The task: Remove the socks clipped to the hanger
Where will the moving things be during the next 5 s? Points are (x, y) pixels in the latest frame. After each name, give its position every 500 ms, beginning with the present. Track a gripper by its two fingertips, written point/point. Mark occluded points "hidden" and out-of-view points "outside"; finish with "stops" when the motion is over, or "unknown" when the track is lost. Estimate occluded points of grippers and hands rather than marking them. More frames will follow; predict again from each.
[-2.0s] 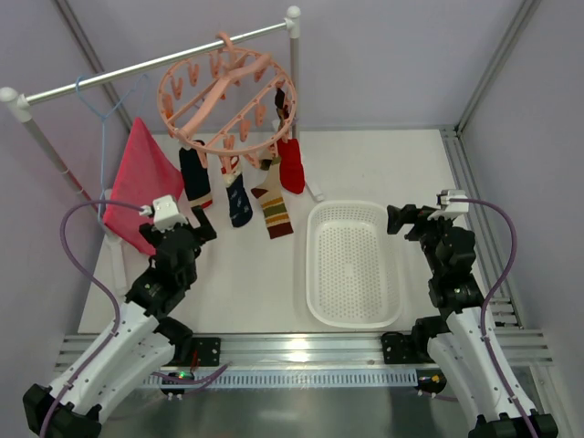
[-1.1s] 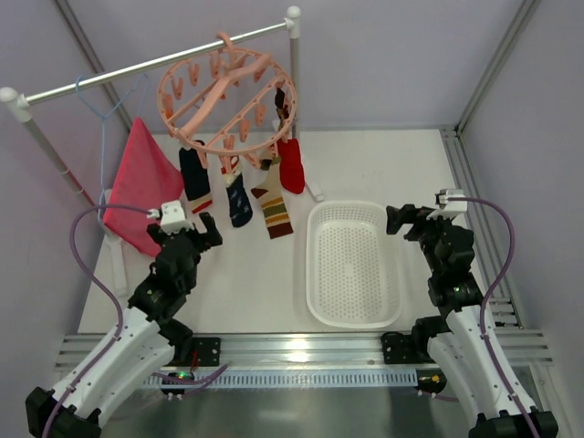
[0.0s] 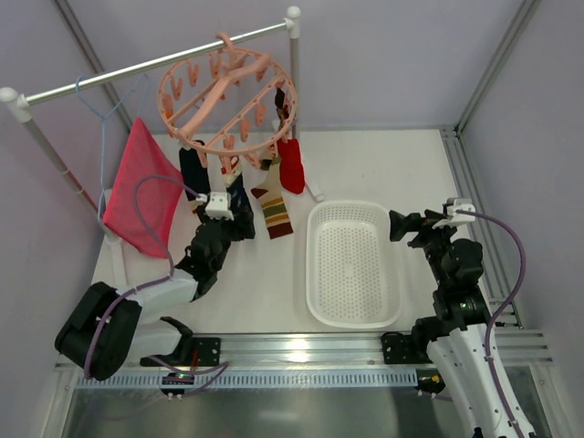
navy patterned Santa sock: (237, 194) (238, 194) (239, 200) (238, 208) (240, 224) (241, 227) (241, 228) (241, 229) (243, 230) (244, 232) (247, 242)
robot's left gripper: (224, 211)/(251, 212) (236, 209)/(239, 209) (236, 208)/(236, 208) (241, 221)/(241, 221) (243, 235)/(243, 235) stops
robot's right gripper: (391, 211)/(424, 210) (390, 212)/(423, 211) (388, 213)/(419, 212) (350, 215)/(379, 206) (289, 195)/(320, 178) (241, 186)/(274, 166) (218, 183)/(250, 164) (214, 181)/(246, 163) (210, 175)/(241, 161) (224, 163)/(232, 160) (228, 160)/(231, 159)

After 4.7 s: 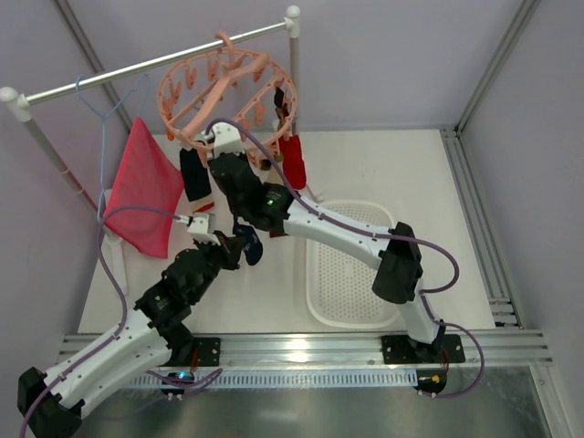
navy patterned Santa sock: (245, 233) (248, 250) (251, 251) (255, 251) (294, 255) (328, 267) (342, 274) (331, 269) stops
navy sock with beige and red cuff: (196, 177) (197, 178) (200, 181) stops
robot's left gripper: (244, 237)/(244, 237) (246, 243)/(246, 243) (248, 241)/(248, 241) (250, 242)/(250, 242) (290, 247)/(290, 247) (340, 240)/(340, 240) (342, 250)/(357, 267) (329, 242)/(350, 266) (221, 225)/(253, 228) (178, 215)/(210, 208) (186, 196)/(212, 192)
robot's right gripper: (227, 160)/(230, 159) (228, 160)/(231, 159) (220, 168)/(251, 157) (261, 192)/(295, 180) (358, 192)/(390, 197) (389, 205)/(418, 216) (395, 212)/(423, 224) (393, 216)/(420, 226) (389, 217)/(417, 226) stops

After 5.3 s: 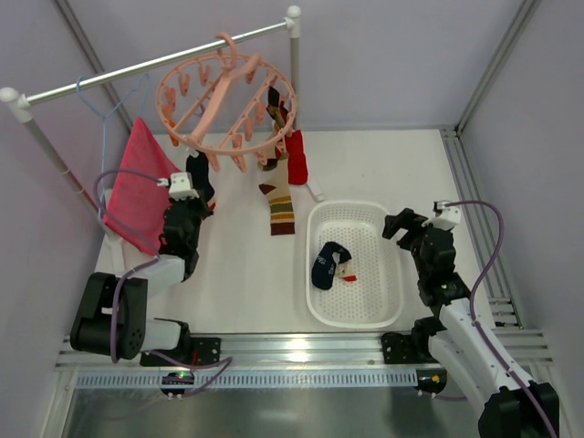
navy sock with beige and red cuff: (200, 183) (205, 190) (217, 211) (218, 215) (221, 218) (218, 216) (217, 216) (218, 216) (219, 217) (221, 221) (224, 235)
beige striped sock: (279, 197) (279, 197) (279, 197) (287, 189) (290, 185) stops
robot's left gripper: (201, 188)/(202, 188) (210, 193)/(210, 193) (222, 216)/(222, 216) (221, 223)/(221, 223) (225, 227)/(225, 227) (223, 229)/(223, 229) (222, 229)/(222, 229) (225, 230)/(225, 230) stops
robot's right gripper: (388, 216)/(415, 225) (378, 219)/(406, 224) (303, 218)/(333, 209) (235, 196)/(270, 178) (199, 185)/(234, 166) (189, 177)/(224, 160) (191, 180)/(224, 165) (194, 171)/(226, 159) (193, 165)/(224, 155) (212, 152)/(215, 151) (205, 165)/(234, 157)

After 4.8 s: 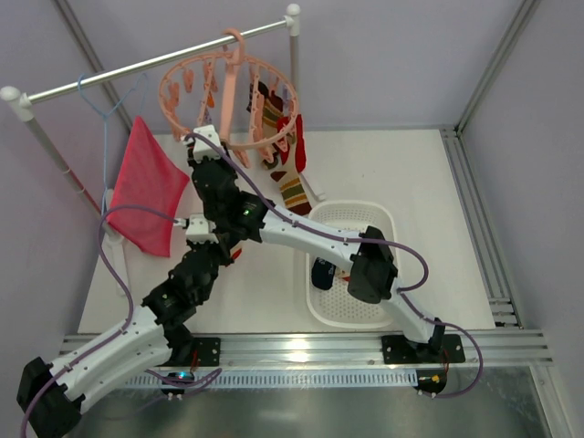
navy sock with beige and red cuff: (224, 234) (223, 238) (252, 245) (299, 229) (353, 232) (354, 233) stops
robot's left gripper: (227, 232)/(227, 232) (222, 231)/(222, 231) (244, 231)/(244, 231) (295, 226)/(295, 226) (364, 234)/(364, 234) (365, 233)/(383, 252) (349, 230)/(374, 252) (300, 208)/(333, 221) (269, 191)/(301, 195) (262, 179)/(292, 183) (278, 173)/(284, 174)
robot's right gripper: (209, 153)/(221, 150) (226, 186)/(259, 175) (304, 208)/(336, 203) (381, 203)/(410, 213) (400, 214)/(429, 228) (413, 217)/(442, 233) (408, 221)/(438, 236) (403, 221)/(432, 235) (398, 218)/(426, 231) (389, 217)/(418, 228) (392, 217)/(422, 227)

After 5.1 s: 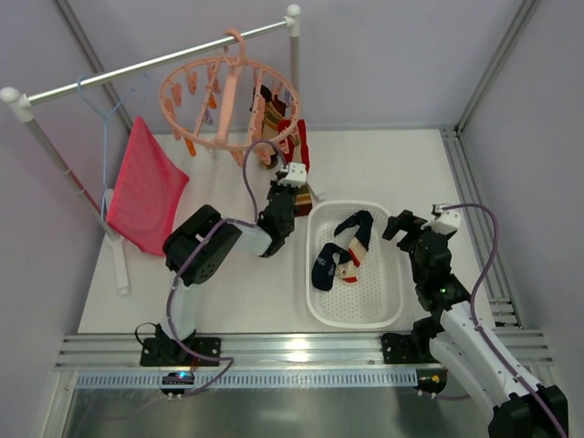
beige striped sock: (297, 183) (295, 184) (294, 184) (294, 184) (294, 184) (288, 185) (280, 189) (272, 204) (264, 220) (261, 224) (263, 226)
robot's left gripper: (280, 173)/(280, 173) (267, 183)/(267, 183) (262, 180)/(293, 184) (265, 161)/(294, 166) (277, 162)/(290, 165) (279, 173)/(279, 173) (276, 188)/(276, 188) (266, 188)/(266, 188) (259, 216)/(259, 216) stops
robot's right gripper: (392, 217)/(421, 228) (391, 217)/(421, 228) (391, 217)/(421, 227) (390, 215)/(420, 224) (390, 214)/(420, 223) (390, 215)/(420, 223) (375, 219)/(405, 223) (332, 211)/(364, 207) (289, 184)/(325, 174) (260, 179)/(295, 166) (243, 172)/(278, 158)

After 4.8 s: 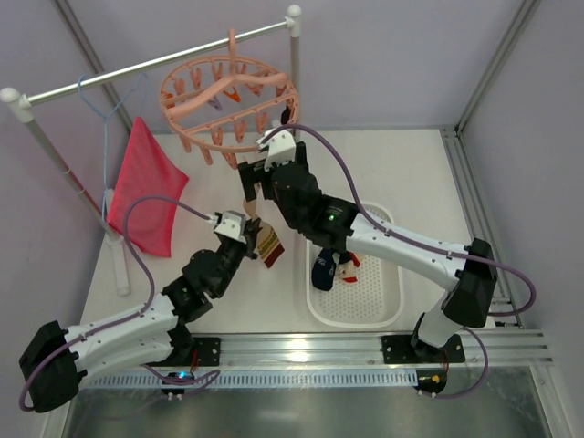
beige striped sock: (262, 225) (265, 228) (266, 228) (267, 229) (269, 230) (271, 234) (277, 245) (271, 239) (279, 237) (328, 248) (357, 278)
robot's left gripper: (259, 218)/(259, 218) (263, 221)/(263, 221) (264, 221)/(264, 221) (265, 222)/(265, 222) (267, 223)/(267, 223) (268, 223)/(268, 223) (275, 230)/(275, 230) (268, 226)/(268, 226) (268, 225)/(268, 225) (309, 212)/(309, 212) (359, 263)/(360, 263)
robot's right gripper: (246, 172)/(282, 158) (242, 176)/(276, 161) (238, 176)/(272, 162) (238, 173)/(272, 161) (240, 161)/(265, 154) (249, 161)/(256, 159) (252, 159)/(259, 157) (257, 170)/(290, 162) (319, 200)/(351, 197) (389, 200)/(419, 210) (394, 219)/(423, 230)

